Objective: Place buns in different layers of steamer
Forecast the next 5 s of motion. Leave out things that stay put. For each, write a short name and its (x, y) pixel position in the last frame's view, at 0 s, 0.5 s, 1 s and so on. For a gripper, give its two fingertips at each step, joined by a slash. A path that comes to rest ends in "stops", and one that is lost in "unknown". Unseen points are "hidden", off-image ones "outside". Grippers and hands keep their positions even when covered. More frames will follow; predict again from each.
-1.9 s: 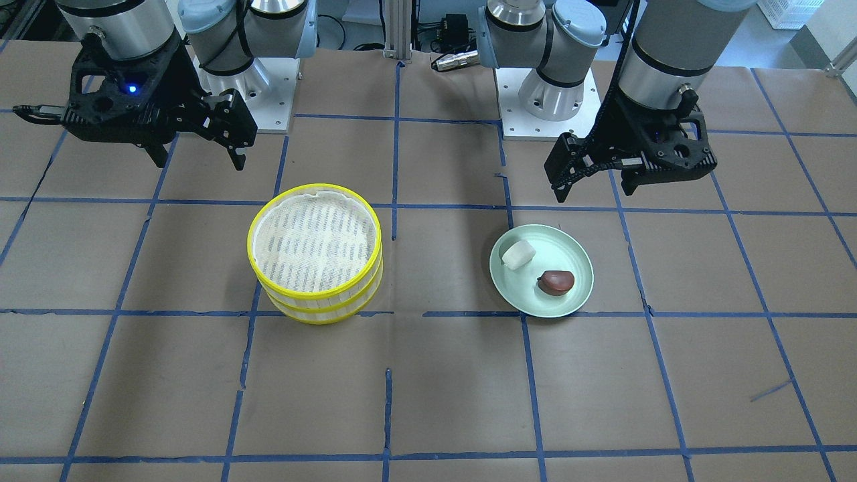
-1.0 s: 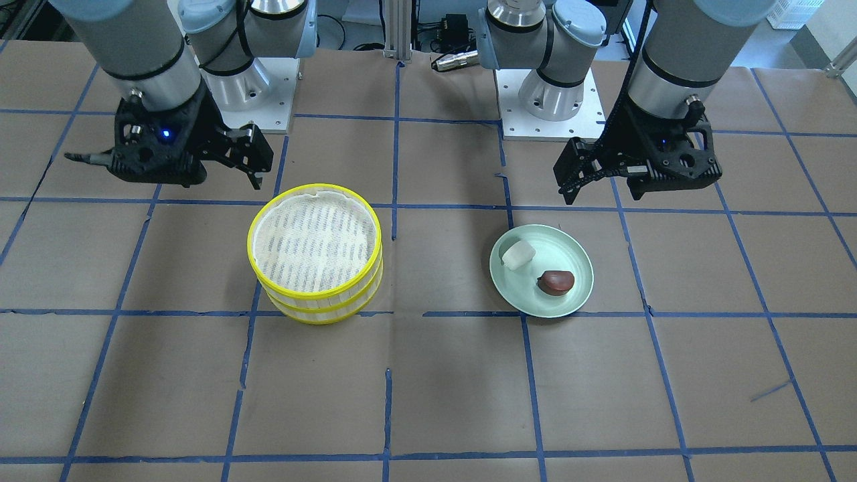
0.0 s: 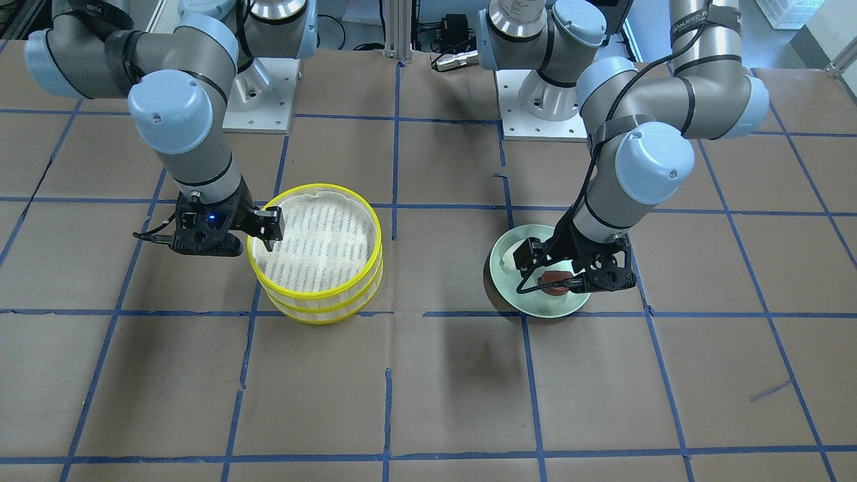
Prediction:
yellow-rimmed steamer layer: (315, 246) (315, 246) (315, 248) (302, 250) (239, 254) (186, 255) (149, 253) stops
white bun: (517, 253) (517, 253) hidden hidden hidden hidden hidden hidden hidden (414, 233) hidden
robot's left gripper: (574, 267)/(526, 271) (556, 274)/(511, 277) (546, 268)/(503, 272) (544, 262)/(501, 268) (541, 258)/(500, 265) (537, 256)/(500, 262) (525, 262)/(515, 264) (529, 254)/(527, 254) (461, 231)/(459, 231) (370, 240)/(368, 241) (352, 252)/(344, 255)
robot's right gripper: (272, 245)/(227, 243) (271, 243)/(237, 242) (262, 243)/(247, 242) (253, 239)/(248, 239) (190, 242)/(185, 241) (105, 237)/(100, 236) (87, 235)/(82, 234) stops

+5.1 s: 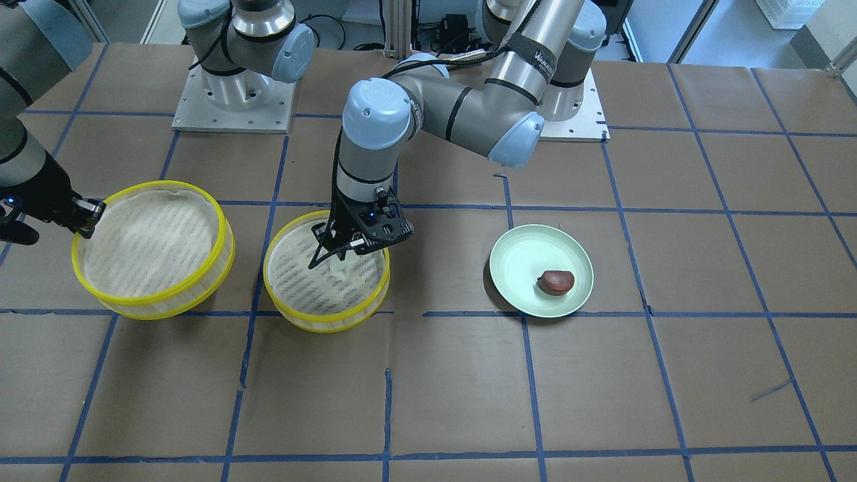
yellow-rimmed steamer layer: (153, 250) (155, 251) (158, 252) (159, 252) (159, 252) (171, 253) (211, 255) (246, 255) (279, 254) (313, 253) (319, 253)
brown bun: (556, 281) (556, 281) (556, 281) (556, 281) (557, 282) (558, 283) (557, 283) (559, 283) (562, 284) (565, 285) (572, 265)
robot's left gripper: (358, 250)/(337, 257) (417, 259)/(367, 266) (522, 276)/(472, 281) (568, 269)/(524, 273) (577, 269)/(534, 272) (578, 274)/(535, 277) (573, 275)/(537, 277) (559, 278)/(550, 279) (572, 283)/(568, 284) (568, 276)/(564, 276) (579, 253)/(575, 253)
robot's right gripper: (91, 234)/(86, 233) (94, 235)/(89, 234) (96, 236)/(92, 235) (97, 236)/(92, 235) (97, 236)/(93, 235) (97, 236)/(93, 235) (138, 241)/(133, 240) (238, 240)/(233, 239) (251, 240)/(247, 239) stops

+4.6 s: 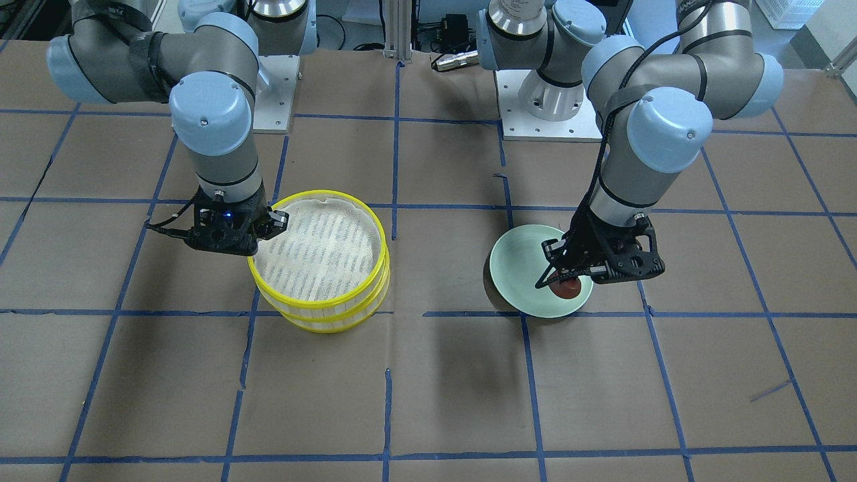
brown bun: (565, 285) (573, 261) (581, 236) (588, 217) (588, 216) (589, 216) (590, 216) (590, 216) (589, 216) (560, 215) (481, 216)
robot's left gripper: (568, 275)/(564, 275) (583, 245)/(579, 245) (591, 213)/(586, 214) (591, 205)/(587, 206) (591, 205)/(586, 205) (593, 205)/(588, 205) (594, 205)/(589, 206) (593, 205)/(589, 206) (593, 205)/(588, 206) (576, 207)/(572, 207) (480, 202)/(475, 202)
robot's right gripper: (255, 242)/(251, 241) (256, 243)/(252, 242) (257, 243)/(252, 243) (257, 243)/(253, 243) (258, 244)/(254, 244) (261, 241)/(256, 241) (261, 242)/(257, 242) (262, 244)/(257, 244) (261, 245)/(237, 243) (246, 192)/(182, 187) (240, 157)/(170, 152)

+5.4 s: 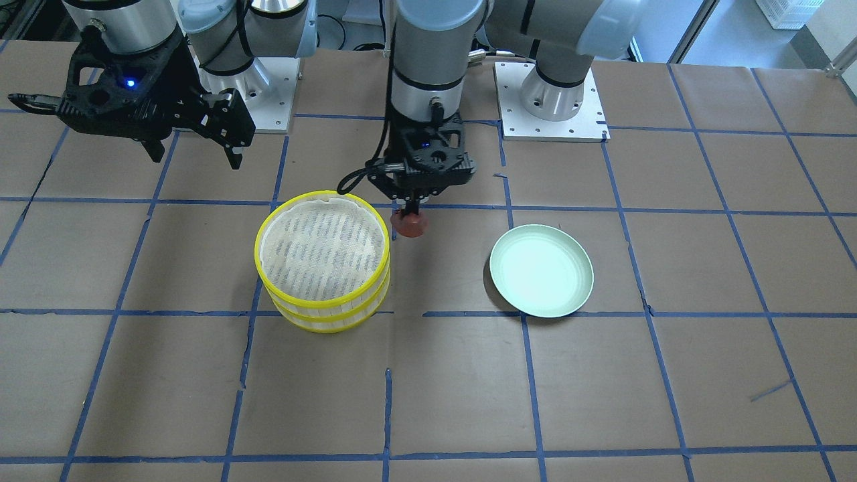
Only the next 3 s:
brown bun: (408, 224) (375, 237) (341, 251) (331, 257) stops
robot's left gripper: (384, 221)/(379, 222) (348, 242)/(341, 243) (366, 235)/(320, 243) (445, 242)/(386, 245) (597, 200)/(535, 197) (622, 159)/(561, 157) (619, 157)/(559, 154)

